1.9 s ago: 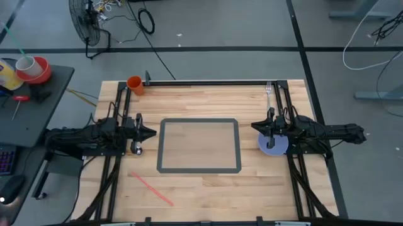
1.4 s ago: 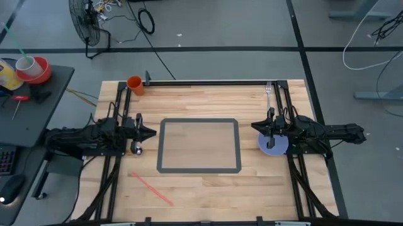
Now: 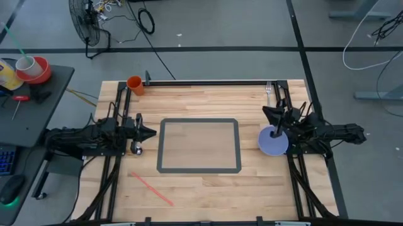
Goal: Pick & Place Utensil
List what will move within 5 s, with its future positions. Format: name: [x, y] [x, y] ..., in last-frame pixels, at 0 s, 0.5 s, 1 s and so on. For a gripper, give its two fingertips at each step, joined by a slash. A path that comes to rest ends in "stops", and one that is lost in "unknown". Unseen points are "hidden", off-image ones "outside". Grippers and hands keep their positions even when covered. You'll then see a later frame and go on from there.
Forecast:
purple bowl: [273, 141] [273, 141] [273, 141] [273, 141] [273, 141] [273, 141] [273, 141] [272, 141] [264, 140] [232, 137] [209, 137]
robot's right gripper: [263, 108]/[263, 107] [248, 123]/[248, 118] [255, 148]/[256, 139] [260, 154]/[263, 147] [257, 148]/[264, 142] [256, 152]/[261, 149] [257, 150]/[259, 150] [257, 150]/[258, 150] [253, 150]/[253, 150] [226, 150]/[226, 150] [205, 151]/[205, 150]

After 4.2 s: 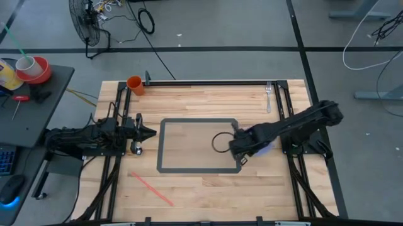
purple bowl: [259, 140] [214, 135] [205, 138] [199, 140] stops
robot's right gripper: [246, 150]/[246, 150] [212, 150]/[212, 150] [205, 150]/[205, 150] [203, 154]/[203, 154] [205, 155]/[204, 154] [206, 159]/[204, 155] [219, 134]/[219, 128] [252, 107]/[255, 105] [261, 111]/[265, 111] [263, 107]/[266, 108] [268, 106]/[269, 106]

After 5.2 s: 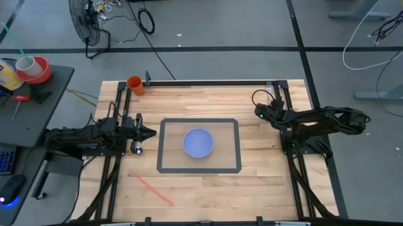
metal fork: [269, 97] [269, 97] [263, 105] [259, 113] [256, 120] [255, 122] [255, 122] [251, 120] [228, 120] [207, 139] [208, 145]
robot's right gripper: [269, 106]/[269, 106] [268, 107]/[268, 107] [262, 115]/[262, 115] [255, 132]/[255, 132] [253, 122]/[255, 121] [252, 121]/[256, 120] [253, 123]/[255, 123] [250, 123]/[250, 122] [224, 118]/[225, 118] [201, 141]/[201, 141] [204, 145]/[204, 144]

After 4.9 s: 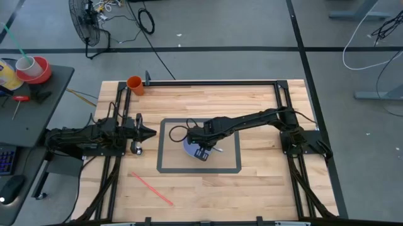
robot's left gripper: [156, 132]/[156, 134] [156, 132]/[156, 134] [156, 132]/[156, 134] [156, 132]/[156, 134] [156, 132]/[156, 134] [156, 132]/[156, 133] [157, 132]/[157, 133] [164, 147]/[163, 148] [166, 162]/[167, 163] [144, 155]/[145, 156] [136, 149]/[141, 148]
robot's right gripper: [204, 145]/[204, 144] [205, 146]/[205, 146] [202, 148]/[203, 146] [200, 146]/[202, 142] [209, 162]/[209, 156] [227, 173]/[227, 168] [232, 173]/[232, 168] [231, 173]/[231, 168] [229, 169]/[229, 165] [226, 171]/[226, 166] [225, 171]/[225, 167]

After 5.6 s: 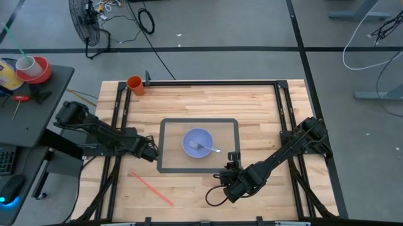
metal spoon: hidden hidden [143, 139] [145, 139] [146, 139] [154, 138] [199, 126] [204, 131] [204, 135] [203, 138] [203, 139]
robot's left gripper: [133, 145]/[138, 143] [139, 144]/[144, 143] [147, 145]/[148, 145] [146, 142]/[150, 142] [147, 141]/[149, 141] [158, 139]/[158, 139] [200, 128]/[201, 128] [204, 132]/[205, 133] [204, 136]/[205, 136] [204, 138]/[205, 139] [203, 137]/[206, 140]
robot's right gripper: [225, 171]/[225, 167] [225, 171]/[225, 167] [225, 171]/[225, 167] [225, 171]/[225, 167] [225, 172]/[225, 168] [231, 169]/[231, 164] [243, 164]/[243, 160] stops

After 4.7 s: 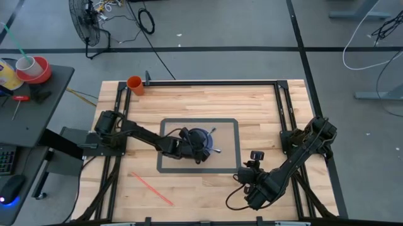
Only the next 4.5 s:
robot's left gripper: [203, 138]/[205, 139] [204, 138]/[207, 142] [181, 126]/[184, 129] [172, 102]/[177, 104] [152, 99]/[164, 100] [136, 101]/[150, 98] [137, 95]/[150, 91] [135, 92]/[149, 91] [133, 93]/[147, 91] [131, 90]/[145, 85]
robot's right gripper: [243, 167]/[244, 163] [243, 168]/[244, 163] [241, 167]/[242, 163] [239, 170]/[240, 165] [237, 172]/[237, 168] [236, 174]/[236, 169] [235, 174]/[235, 170] [234, 173]/[235, 168] stops

